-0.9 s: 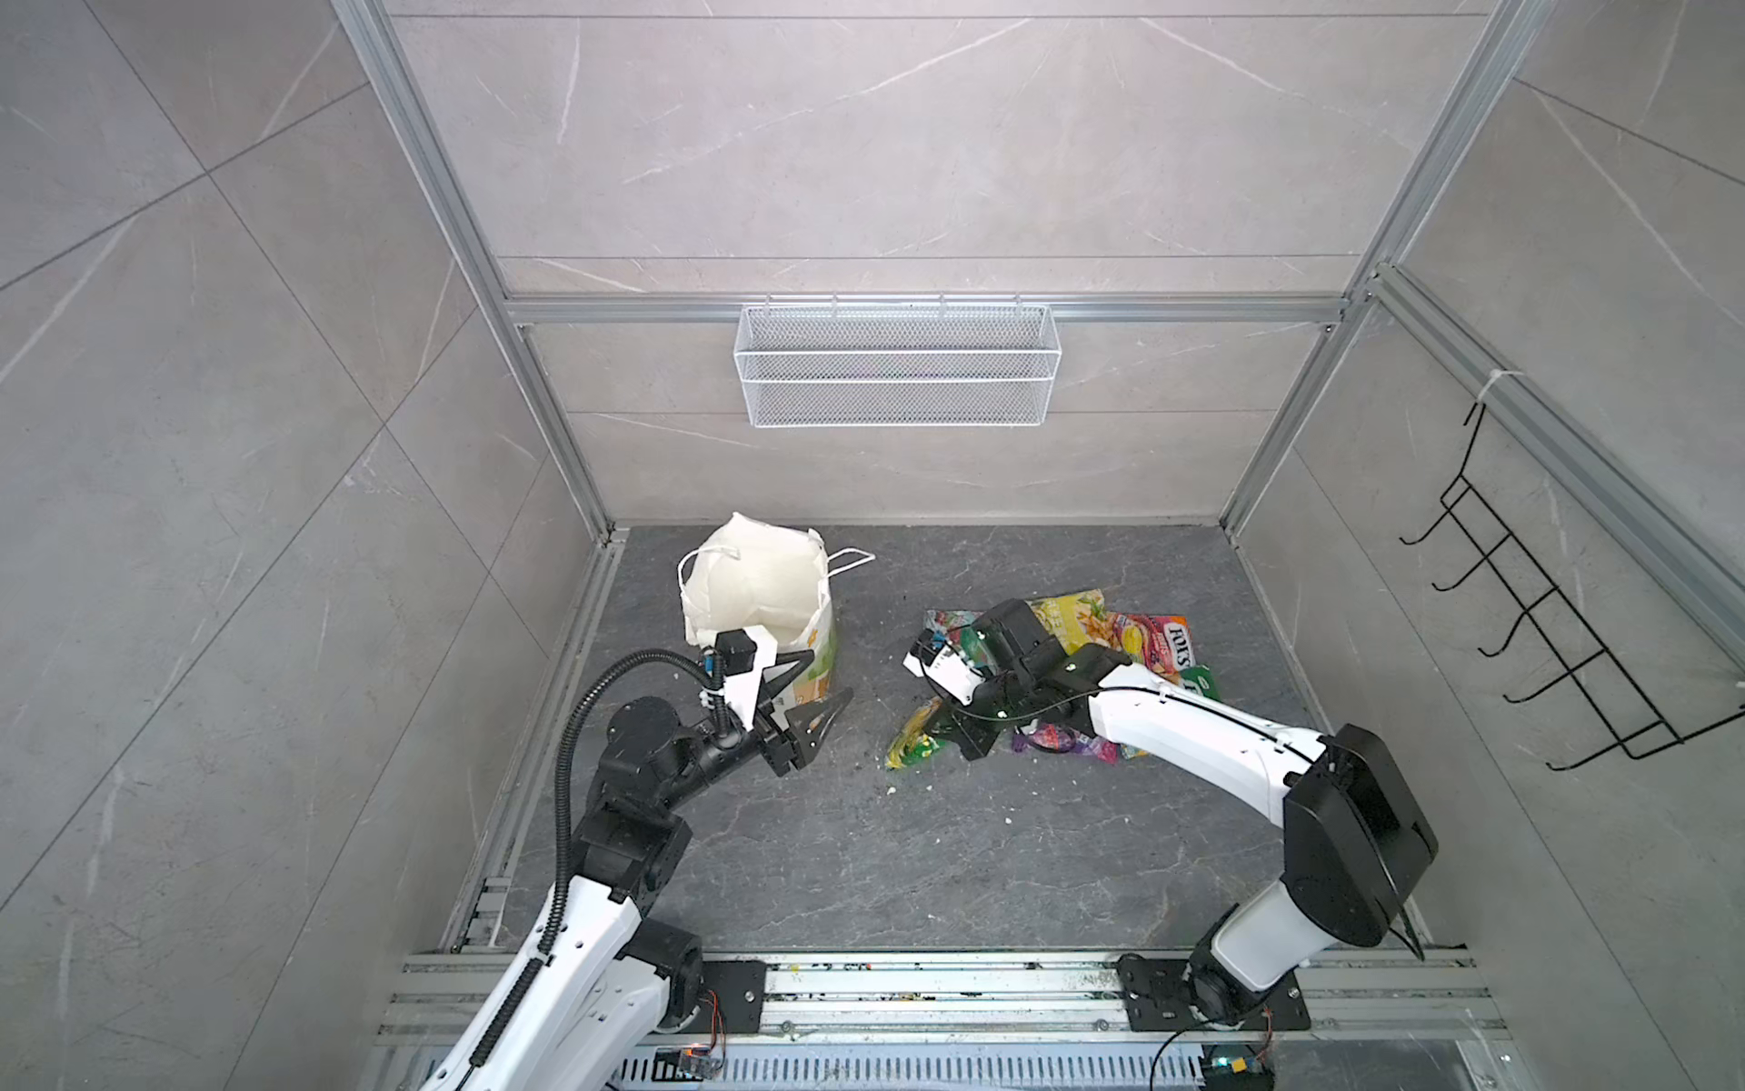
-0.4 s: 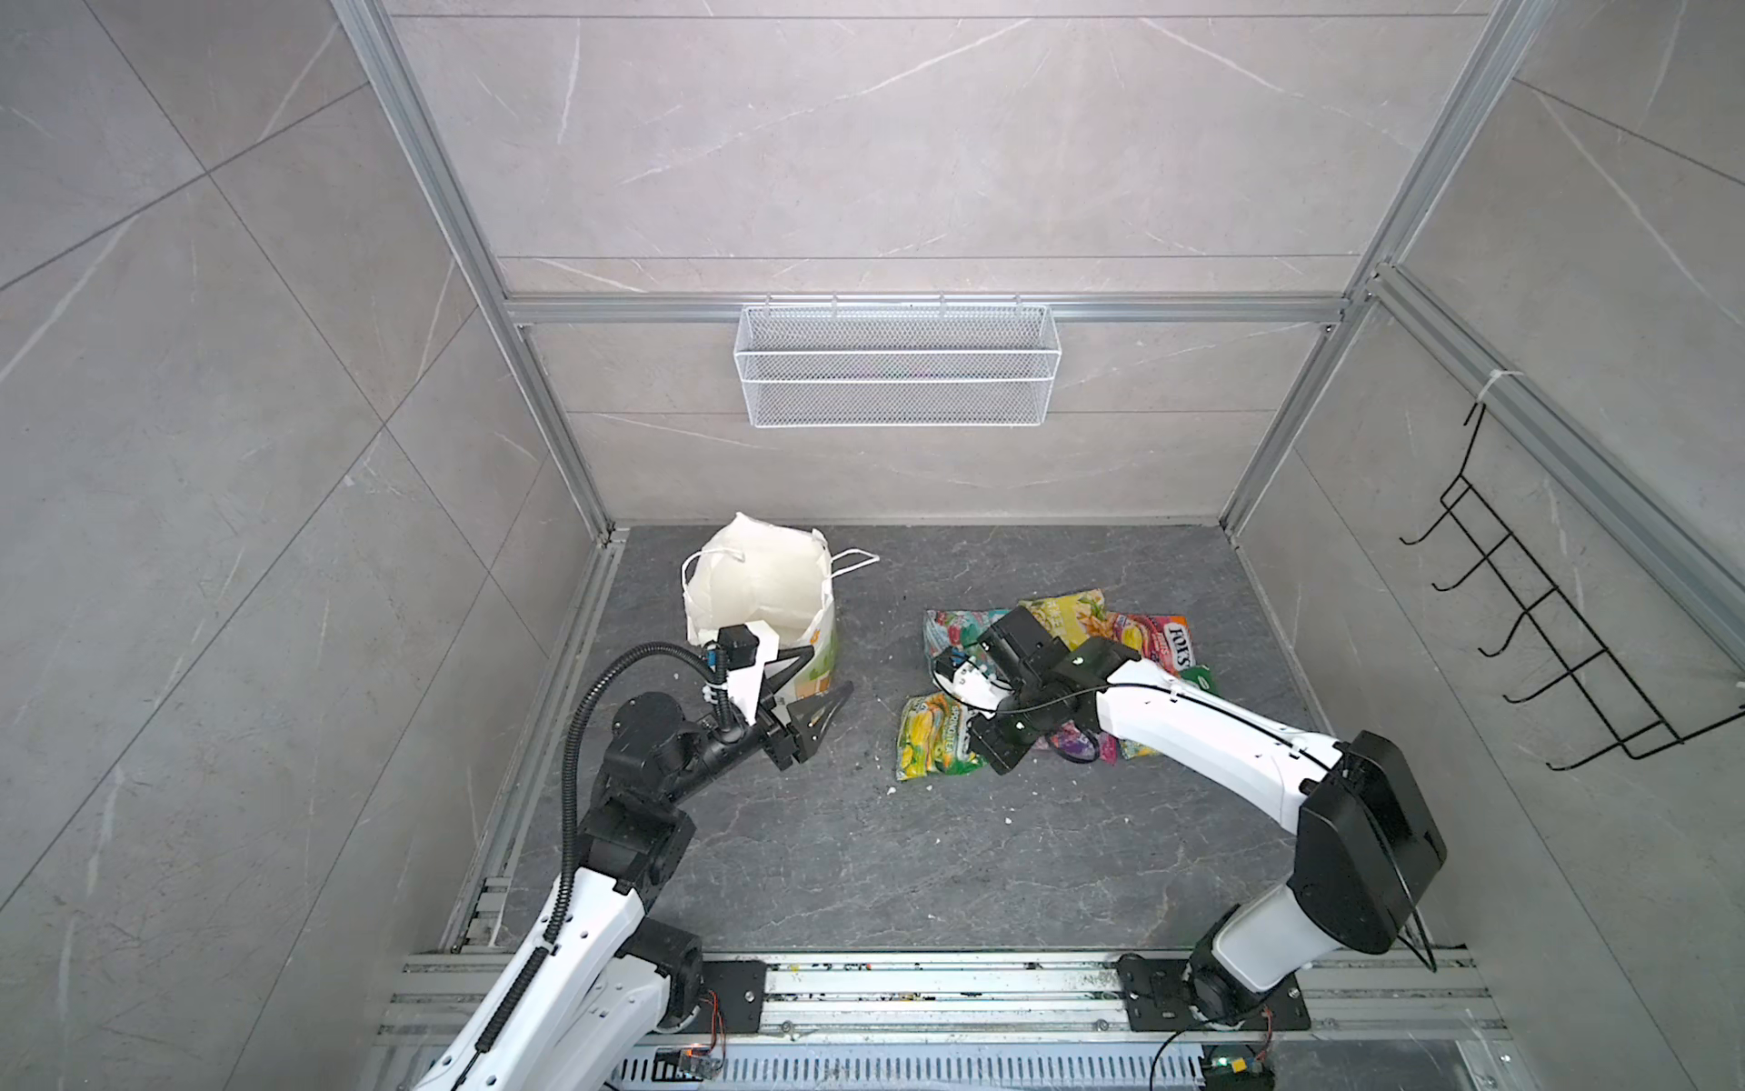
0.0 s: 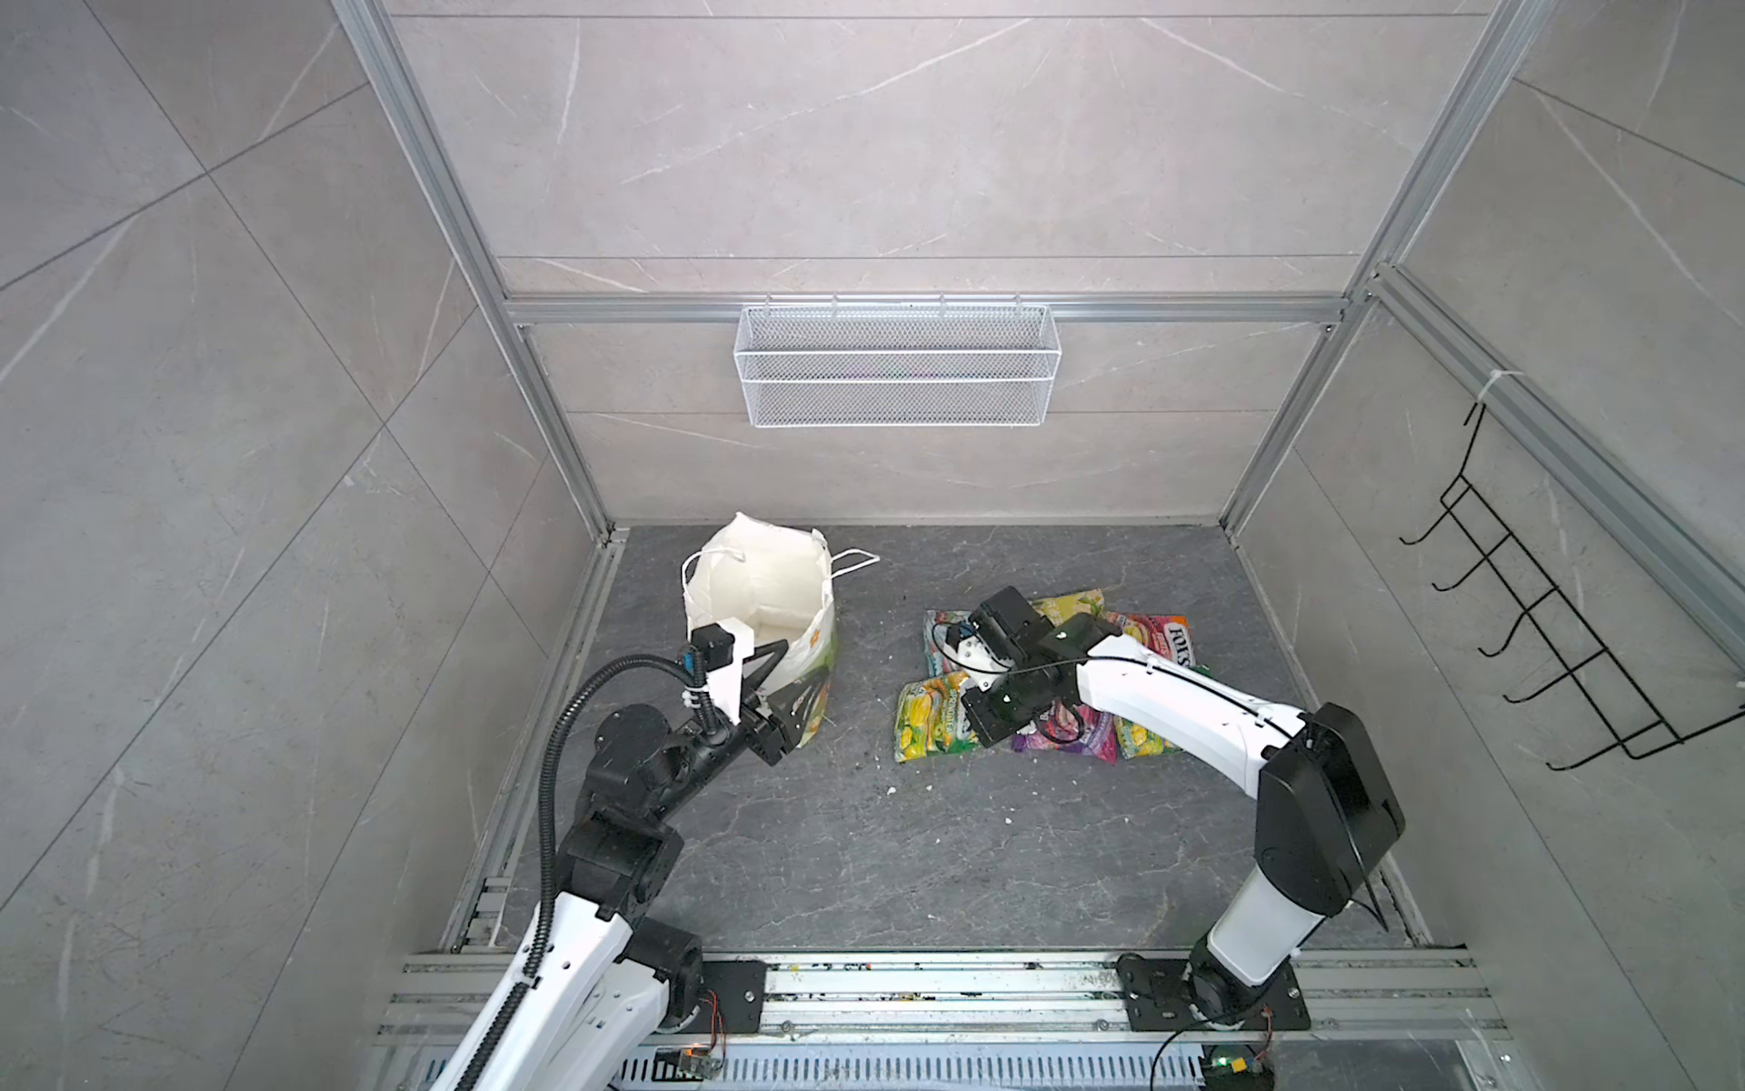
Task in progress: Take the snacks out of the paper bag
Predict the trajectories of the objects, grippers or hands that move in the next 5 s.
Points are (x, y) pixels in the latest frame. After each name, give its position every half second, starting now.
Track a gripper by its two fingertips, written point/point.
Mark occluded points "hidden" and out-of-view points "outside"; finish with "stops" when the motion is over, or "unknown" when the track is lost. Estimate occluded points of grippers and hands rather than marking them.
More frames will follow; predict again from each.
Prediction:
white paper bag: (761, 627) (761, 627) (761, 627) (761, 627) (776, 627) (790, 627) (805, 626) stops
left gripper: (788, 644)/(826, 674) (673, 644)/(708, 700) (662, 646)/(689, 689) (668, 649)/(684, 671) (697, 657)/(712, 677) (725, 664)/(739, 683) (742, 655)/(756, 674) (710, 641)/(727, 670) (703, 659)/(724, 685) (721, 693)/(743, 704) (706, 700)/(731, 698)
right gripper: (968, 715)/(984, 742) (973, 717)/(987, 742) (976, 717)/(989, 742) (979, 717)/(992, 742) (999, 680)/(1009, 711) (1018, 643)/(1025, 680) (1032, 642)/(1038, 680) (1081, 666)/(1080, 699) (1112, 686)/(1104, 715) stops

